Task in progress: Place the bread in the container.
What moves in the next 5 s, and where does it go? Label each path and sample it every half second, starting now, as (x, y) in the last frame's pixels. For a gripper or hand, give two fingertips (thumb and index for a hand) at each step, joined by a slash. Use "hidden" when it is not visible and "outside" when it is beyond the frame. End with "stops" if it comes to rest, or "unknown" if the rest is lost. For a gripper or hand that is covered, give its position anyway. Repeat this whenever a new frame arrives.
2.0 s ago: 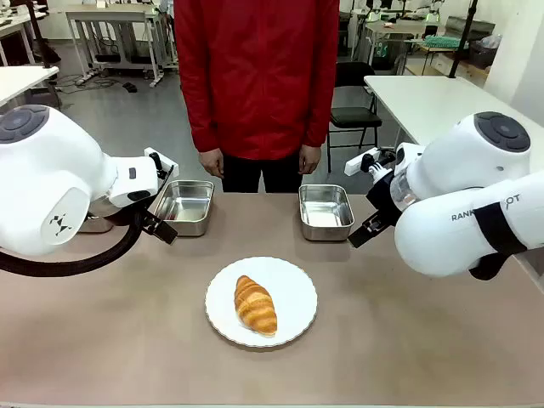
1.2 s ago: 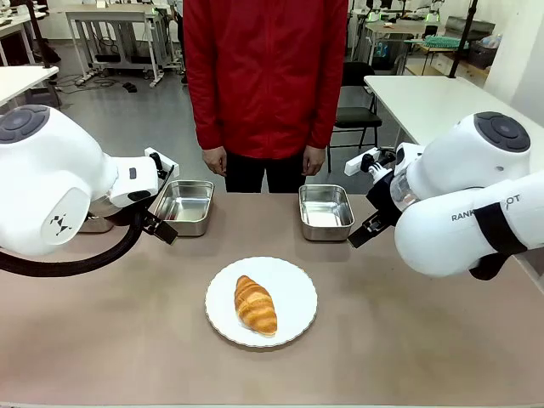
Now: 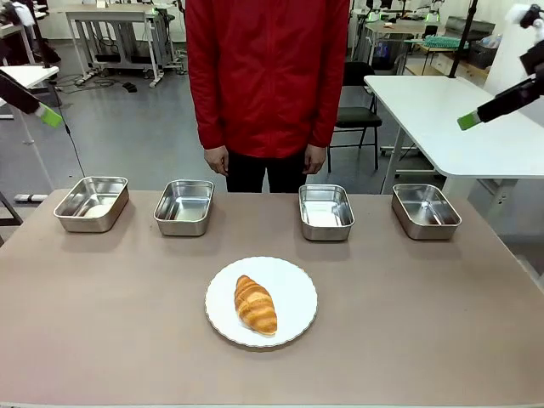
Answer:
robot's left gripper: (59, 126)/(44, 112) (53, 123)/(41, 107) (17, 105)/(8, 95) outside outside outside stops
robot's right gripper: (482, 115)/(457, 125) (480, 115)/(455, 127) (516, 118)/(498, 131) (539, 129)/(525, 141) outside/(535, 142) outside/(531, 136) outside/(529, 130) stops

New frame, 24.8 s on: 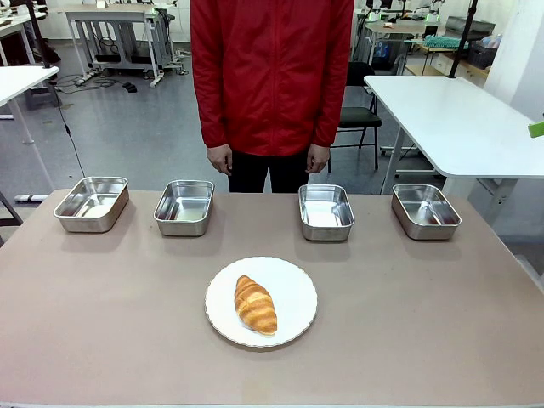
hand on the left: (230, 169)/(230, 175) (231, 170)/(230, 175) (231, 170)/(230, 175) (231, 170)/(230, 175) (232, 170)/(231, 175) (231, 170)/(230, 175) (186, 164)/(177, 171) (146, 165)/(123, 171) (143, 169)/(117, 176) stops
hand on the right: (309, 167)/(308, 173) (309, 167)/(308, 173) (309, 167)/(308, 173) (309, 167)/(308, 173) (309, 167)/(308, 173) (309, 167)/(308, 173) (308, 168)/(307, 173) (312, 168)/(311, 173) (327, 166)/(325, 171) (344, 163)/(342, 168) (329, 164)/(328, 169)

